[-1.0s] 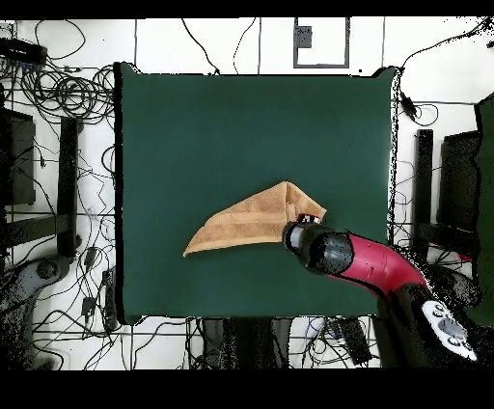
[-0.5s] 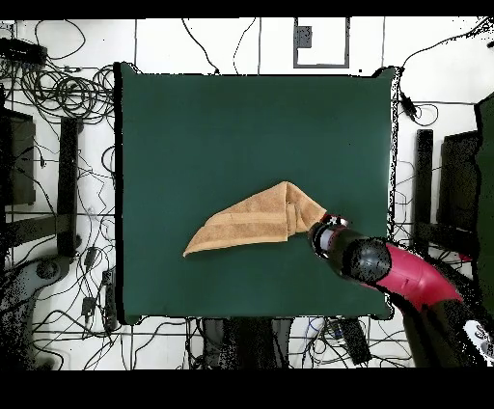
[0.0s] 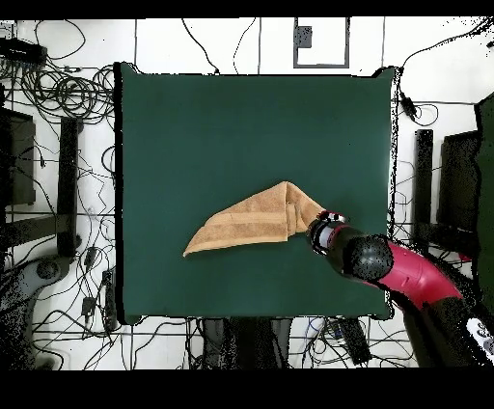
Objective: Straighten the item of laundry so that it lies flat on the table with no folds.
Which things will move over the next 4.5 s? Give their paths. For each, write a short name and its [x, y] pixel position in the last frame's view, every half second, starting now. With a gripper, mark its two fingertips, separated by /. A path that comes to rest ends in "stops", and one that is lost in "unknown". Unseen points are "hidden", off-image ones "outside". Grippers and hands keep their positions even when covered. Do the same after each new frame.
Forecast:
orange towel: [258, 219] [258, 219] [258, 219] [258, 219] [258, 219] [257, 219] [254, 218] [252, 218] [249, 216] [248, 214]
gripper: [323, 219]/[317, 234] [309, 214]/[304, 228] [304, 207]/[299, 222] [303, 208]/[298, 222] [295, 210]/[289, 224] [291, 210]/[285, 224] [282, 210]/[276, 223] [277, 209]/[271, 222] [269, 208]/[263, 221] [262, 203]/[257, 216]

